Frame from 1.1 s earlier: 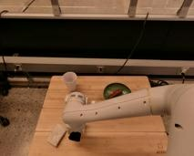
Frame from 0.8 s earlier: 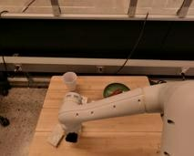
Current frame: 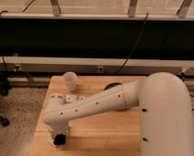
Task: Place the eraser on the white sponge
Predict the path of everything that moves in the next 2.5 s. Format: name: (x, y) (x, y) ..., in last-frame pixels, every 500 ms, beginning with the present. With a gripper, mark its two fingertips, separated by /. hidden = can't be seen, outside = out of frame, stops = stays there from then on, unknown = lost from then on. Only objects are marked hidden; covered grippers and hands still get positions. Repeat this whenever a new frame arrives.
black eraser: (60, 136) (57, 135) (56, 135) (57, 136) (57, 137) (58, 137)
robot's right gripper: (61, 138)/(56, 139) (60, 137)/(51, 139) (66, 134)/(43, 140) (66, 133)/(41, 140) (65, 131)/(40, 138) (65, 128)/(39, 136)

